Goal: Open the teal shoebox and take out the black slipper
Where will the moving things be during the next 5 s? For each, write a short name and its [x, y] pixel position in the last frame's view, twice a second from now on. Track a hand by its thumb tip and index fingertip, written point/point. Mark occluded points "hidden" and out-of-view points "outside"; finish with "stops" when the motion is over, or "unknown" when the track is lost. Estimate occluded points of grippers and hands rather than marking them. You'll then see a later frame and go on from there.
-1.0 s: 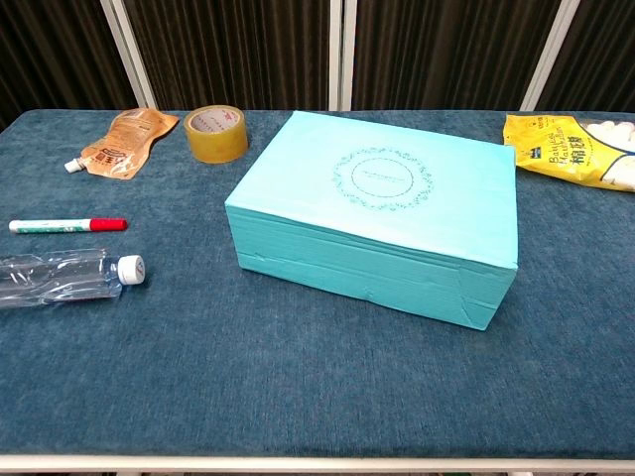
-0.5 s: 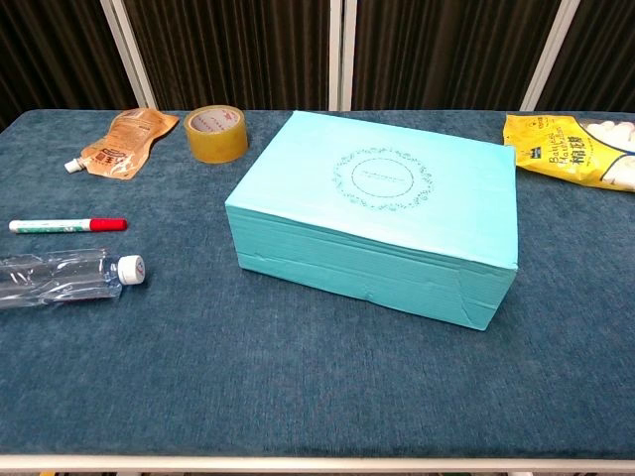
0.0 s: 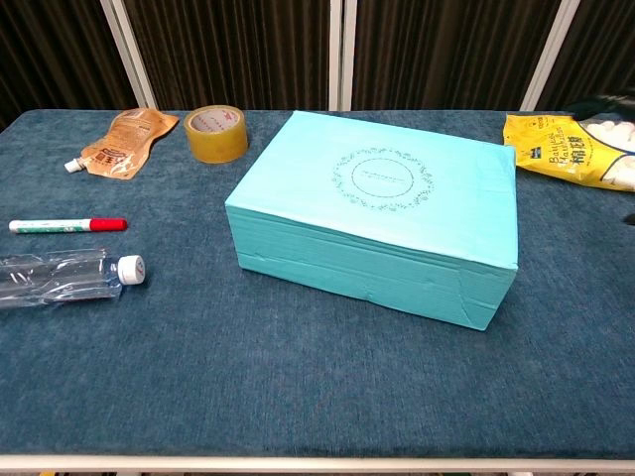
teal shoebox: [377, 214] [377, 214] [372, 212] [361, 198] [365, 154] [370, 151] [372, 163] [367, 186] stops
five-fingered robot hand: [624, 220]/[566, 108] [541, 220]/[485, 116] [508, 212]/[454, 152] [511, 188]/[464, 129] [496, 104]/[501, 74] [485, 67]/[504, 77] [478, 47]/[521, 50] [501, 80]/[527, 13] [432, 158]/[388, 58] [377, 201]/[323, 117] [343, 215]/[292, 152]

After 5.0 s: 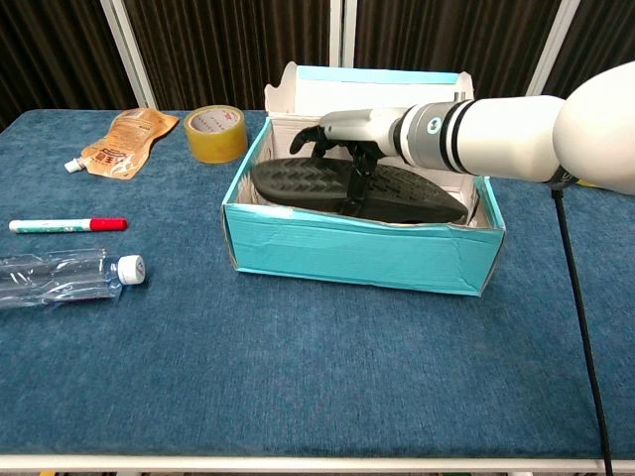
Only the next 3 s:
black slipper: [358, 194] [349, 151] [409, 35] [561, 78] [556, 159] [540, 187] [544, 203]
five-fingered robot hand: [343, 215]/[292, 152] [317, 160]/[295, 91] outside outside [553, 95]/[581, 114] [528, 120]/[547, 104] [551, 137]/[563, 115]

